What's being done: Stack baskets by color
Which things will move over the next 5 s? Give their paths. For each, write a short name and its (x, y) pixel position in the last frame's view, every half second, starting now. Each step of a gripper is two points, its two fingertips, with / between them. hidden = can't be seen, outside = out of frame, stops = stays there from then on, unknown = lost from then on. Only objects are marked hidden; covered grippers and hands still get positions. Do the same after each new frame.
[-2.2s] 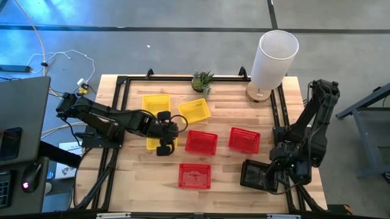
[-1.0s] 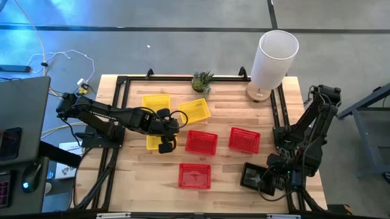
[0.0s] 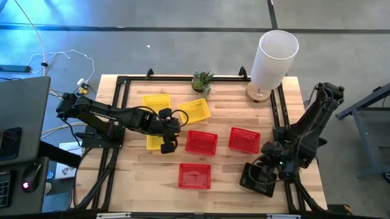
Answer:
red plastic basket: (244, 141) (244, 141) (244, 141) (244, 141) (244, 141) (244, 140) (244, 140) (241, 138) (240, 137) (241, 138) (236, 134)
robot's right gripper: (257, 164)/(259, 161) (245, 155)/(246, 150) (243, 151)/(243, 147) (241, 151)/(242, 147) (241, 153)/(242, 149) (243, 152)/(244, 151) (241, 151)/(241, 151) (237, 149)/(237, 149) (236, 148)/(236, 148) (236, 148)/(236, 148) (232, 145)/(232, 145)

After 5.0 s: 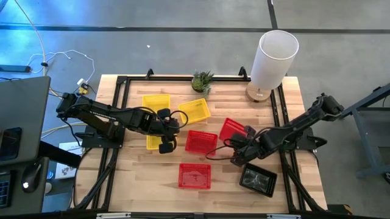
red plastic basket: (236, 134) (228, 125) (216, 117) (207, 118) (202, 126) (202, 134) (203, 139) (205, 140) stops
robot's left gripper: (176, 130)/(176, 135) (176, 130)/(176, 135) (169, 130)/(169, 135) (164, 129)/(165, 134) (163, 129)/(163, 134) (163, 129)/(163, 134) (163, 129)/(164, 134) (163, 129)/(164, 133) (163, 129)/(164, 133) (163, 129)/(164, 134) (165, 133)/(166, 138)
robot's right gripper: (232, 145)/(232, 145) (226, 138)/(226, 138) (211, 131)/(211, 131) (201, 126)/(201, 126) (199, 139)/(199, 139) (200, 148)/(200, 148) (202, 150)/(202, 150) (205, 151)/(205, 151) (206, 152)/(206, 152) (206, 154)/(206, 151) (207, 150)/(208, 144)

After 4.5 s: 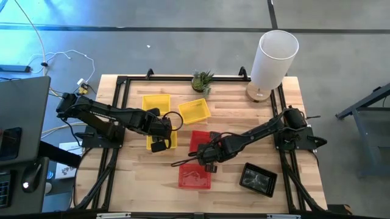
red plastic basket: (195, 176) (195, 176) (195, 176) (195, 176) (195, 176) (195, 176) (195, 176) (196, 176) (195, 178) (197, 176) (203, 161)
robot's left gripper: (163, 129)/(164, 134) (165, 133)/(166, 138) (169, 146)/(169, 151) (174, 150)/(174, 155) (178, 152)/(177, 158) (182, 160)/(182, 165) (187, 164)/(186, 169) (188, 164)/(188, 168) (188, 166)/(187, 169) (190, 165)/(190, 165) (195, 148)/(195, 148)
robot's right gripper: (206, 154)/(206, 151) (207, 150)/(208, 144) (216, 137)/(217, 132) (217, 123)/(219, 118) (221, 111)/(224, 106) (228, 101)/(231, 96) (231, 97)/(234, 92) stops

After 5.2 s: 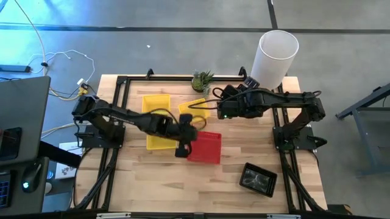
red plastic basket: (204, 151) (205, 142) stops
robot's left gripper: (196, 138)/(196, 138) (197, 129)/(197, 129) (198, 130)/(198, 130) (197, 132)/(197, 132) (198, 133)/(198, 134) (198, 131)/(198, 136) (198, 132)/(198, 135) (198, 134)/(198, 134) (197, 133)/(197, 133) (197, 132)/(197, 135) (188, 130)/(187, 134)

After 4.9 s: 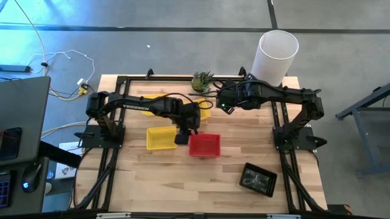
yellow plastic basket: (161, 138) (161, 138) (161, 138) (162, 138) (163, 139) (164, 140) (164, 138) (160, 125) (156, 107) (154, 100) (155, 101)
robot's left gripper: (192, 130)/(191, 134) (175, 131)/(174, 135) (163, 126)/(163, 130) (157, 127)/(158, 132) (158, 129)/(158, 133) (160, 131)/(160, 132) (161, 130)/(161, 130) (156, 116)/(156, 116) (150, 92)/(150, 92) stops
robot's right gripper: (232, 93)/(236, 88) (232, 98)/(236, 94) stops

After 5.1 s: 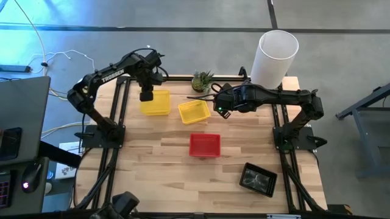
robot's left gripper: (151, 92)/(151, 92) (153, 94)/(153, 94) (153, 93)/(153, 95) (153, 87)/(153, 91) (154, 87)/(155, 91) (156, 105)/(156, 108) (156, 119)/(156, 122) (155, 129)/(155, 133) (154, 137)/(153, 141) stops
robot's right gripper: (229, 99)/(233, 95) (229, 99)/(233, 95) (229, 99)/(233, 95) (229, 100)/(233, 96) (220, 101)/(223, 97) (210, 112)/(211, 106) (206, 121)/(205, 116) (199, 118)/(198, 113) (194, 108)/(193, 103) (194, 105)/(193, 100) (197, 103)/(196, 98)

